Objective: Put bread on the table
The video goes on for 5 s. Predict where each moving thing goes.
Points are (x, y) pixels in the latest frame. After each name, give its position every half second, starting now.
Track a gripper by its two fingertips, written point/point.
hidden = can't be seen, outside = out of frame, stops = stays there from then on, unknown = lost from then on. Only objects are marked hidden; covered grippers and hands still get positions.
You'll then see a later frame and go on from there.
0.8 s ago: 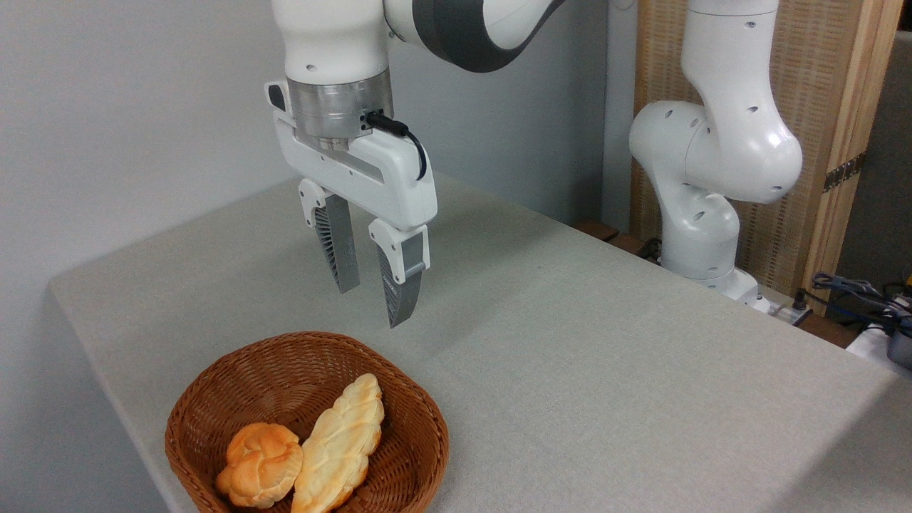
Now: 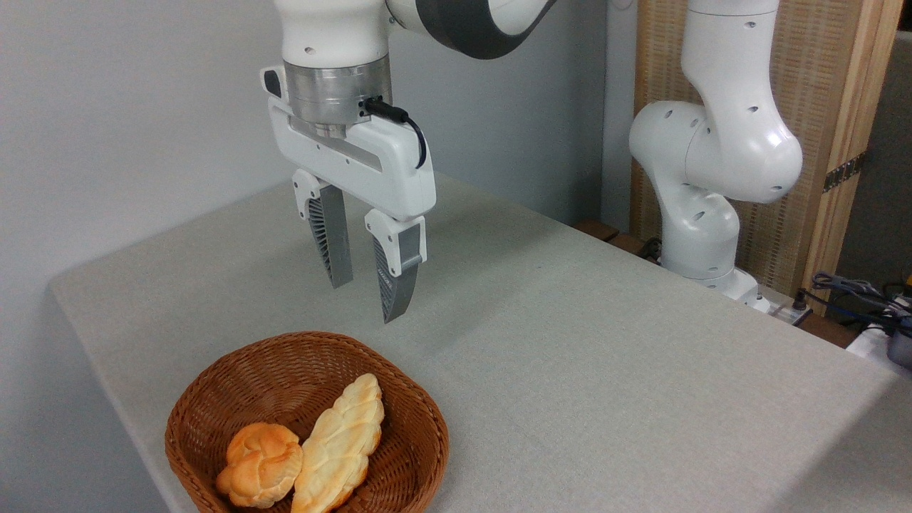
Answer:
round knotted bread roll: (261, 465) (261, 465) (261, 465) (261, 465) (261, 465) (261, 465) (260, 463) (259, 464) (281, 414) (348, 350) (402, 326)
robot gripper: (339, 285)/(388, 322) (339, 285)/(388, 322) (339, 285)/(388, 322) (332, 283)/(380, 321) (290, 325)/(335, 365) (258, 397)/(301, 443) (250, 440)/(287, 485) (252, 447)/(275, 484) (272, 396)/(291, 427) (337, 334)/(357, 359) (393, 310)/(414, 332)

